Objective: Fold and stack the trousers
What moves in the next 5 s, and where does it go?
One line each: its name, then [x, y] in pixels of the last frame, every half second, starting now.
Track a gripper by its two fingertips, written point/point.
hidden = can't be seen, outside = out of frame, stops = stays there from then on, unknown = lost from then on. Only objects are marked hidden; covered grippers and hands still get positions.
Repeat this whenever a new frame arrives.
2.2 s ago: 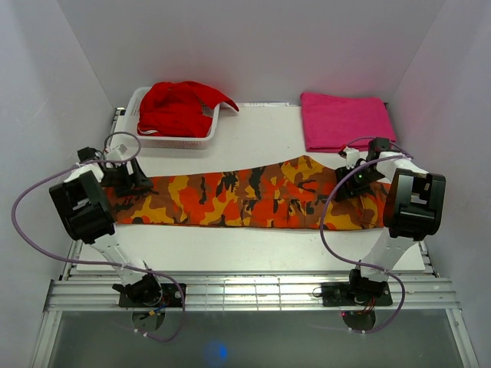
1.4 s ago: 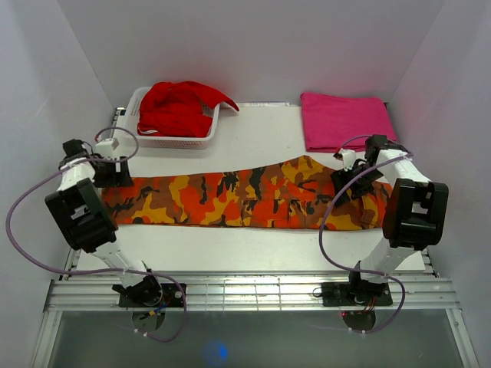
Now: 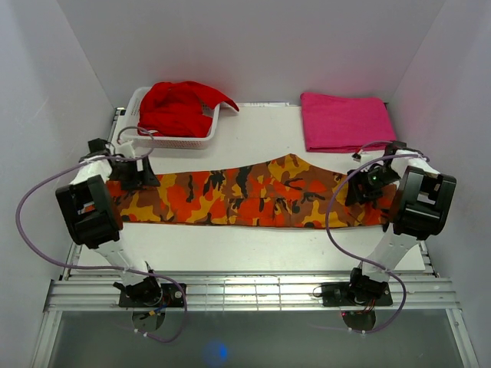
robot's left gripper: [143, 187]/[160, 184] [90, 206]/[108, 198] [101, 214]/[115, 207] [122, 205]/[127, 203] [106, 193]/[107, 193] [135, 171]/[136, 171] [213, 190]/[213, 190] [221, 193]/[222, 193] [230, 194]/[245, 195] [162, 173]/[177, 170] [136, 195]/[146, 189]
robot's right gripper: [346, 205]/[359, 204] [365, 207]/[379, 205] [368, 208]/[382, 205] [368, 208]/[382, 205] [355, 210]/[368, 207] [322, 212]/[332, 209] [316, 212]/[326, 209] [316, 211]/[326, 209] [316, 211]/[326, 209] [315, 209]/[327, 206] [318, 202]/[330, 198]

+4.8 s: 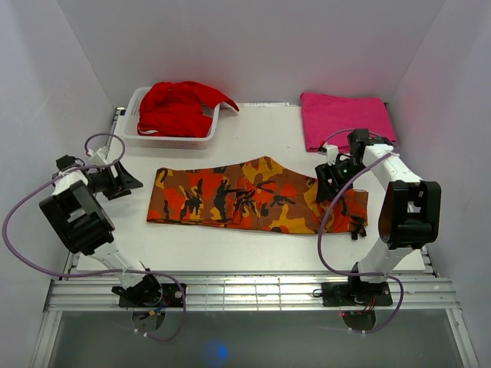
orange camouflage trousers: [258, 198] [258, 198] [258, 198] [255, 198] [249, 197] [253, 196] [261, 199] [266, 198] [268, 198] [273, 196] [273, 198]
robot's left gripper: [132, 190]/[143, 183] [149, 201]/[153, 197] [156, 201]/[157, 198] [157, 200]/[157, 200] [143, 170]/[143, 170] [218, 168]/[218, 168] [274, 191]/[274, 191] [300, 191]/[300, 191] [305, 187]/[305, 187] [316, 200]/[316, 200] [319, 208]/[319, 208]
robot's right gripper: [317, 201]/[328, 197] [348, 199]/[361, 198] [356, 210]/[370, 212] [354, 211]/[355, 211] [336, 212]/[336, 212] [323, 212]/[323, 212] [319, 212]/[320, 213] [318, 212]/[318, 212] stops

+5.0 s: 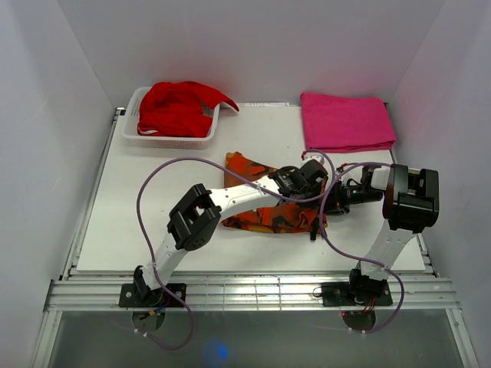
orange camouflage trousers: [273, 198] [273, 198] [273, 198] [273, 198] [273, 196] [275, 192] [276, 191] stops
robot's left gripper: [319, 207]/[319, 207] [308, 208]/[325, 209] [257, 170]/[273, 171] [235, 213]/[239, 209] [236, 214]/[239, 211] [241, 170]/[246, 168] [238, 169]/[247, 165] [239, 149]/[254, 161] [300, 200]/[304, 225] [310, 203]/[312, 212] [308, 205]/[308, 207]
robot's right gripper: [316, 212]/[316, 212] [318, 207]/[324, 211] [327, 183]/[340, 184] [306, 218]/[314, 222] [312, 213]/[320, 215] [310, 177]/[318, 177] [306, 174]/[317, 175] [327, 189]/[345, 194] [337, 193]/[351, 206] [337, 192]/[348, 205] [329, 191]/[339, 205]

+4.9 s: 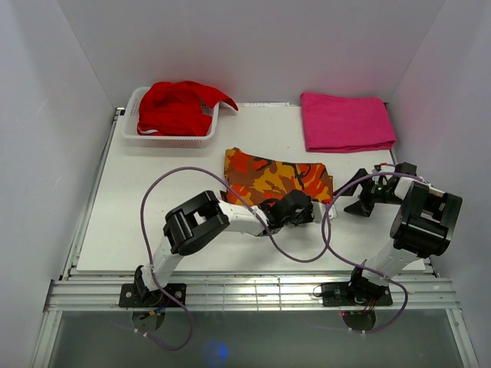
robot's left gripper: [311, 207]/[311, 209] [307, 202]/[307, 204] [306, 203]/[307, 206] [305, 200]/[311, 220] [311, 199]/[313, 204] [311, 199]/[312, 201] [311, 199]/[312, 202] [298, 197]/[304, 214] [212, 189]/[225, 191] [219, 208]/[234, 200] [229, 210]/[240, 206]
robot's right gripper: [334, 194]/[344, 208] [326, 189]/[336, 204] [318, 193]/[322, 200] [319, 195]/[319, 195] [317, 194]/[318, 196] [315, 185]/[323, 202] [313, 189]/[314, 191] [316, 188]/[317, 189] [320, 190]/[321, 190] [318, 195]/[325, 200] [320, 198]/[323, 201]

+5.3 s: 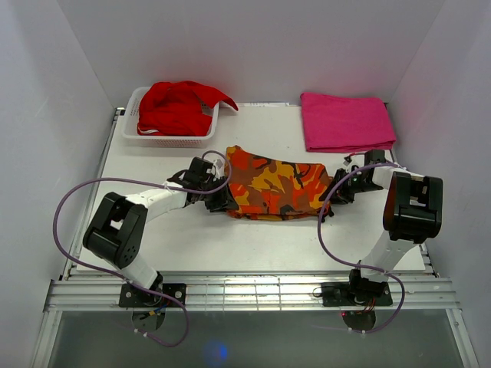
orange camouflage trousers: [278, 187] [286, 178] [307, 150] [331, 116] [342, 109] [342, 114] [342, 118] [345, 121] stops
robot's left gripper: [231, 210]/[238, 208] [237, 202]/[241, 202] [261, 155]/[264, 156] [300, 117]/[303, 118] [307, 137]/[309, 139] [310, 132]/[312, 133] [308, 139]/[311, 141] [272, 138]/[285, 145] [234, 127]/[249, 130] [160, 165]/[178, 162] unknown
robot's right gripper: [320, 199]/[323, 201] [323, 192]/[325, 192] [346, 144]/[348, 144] [385, 99]/[387, 99] [387, 115]/[389, 115] [391, 112]/[393, 112] [388, 122]/[390, 122] [388, 127]/[413, 126] [368, 115]/[391, 113] [331, 186]/[349, 181] unknown

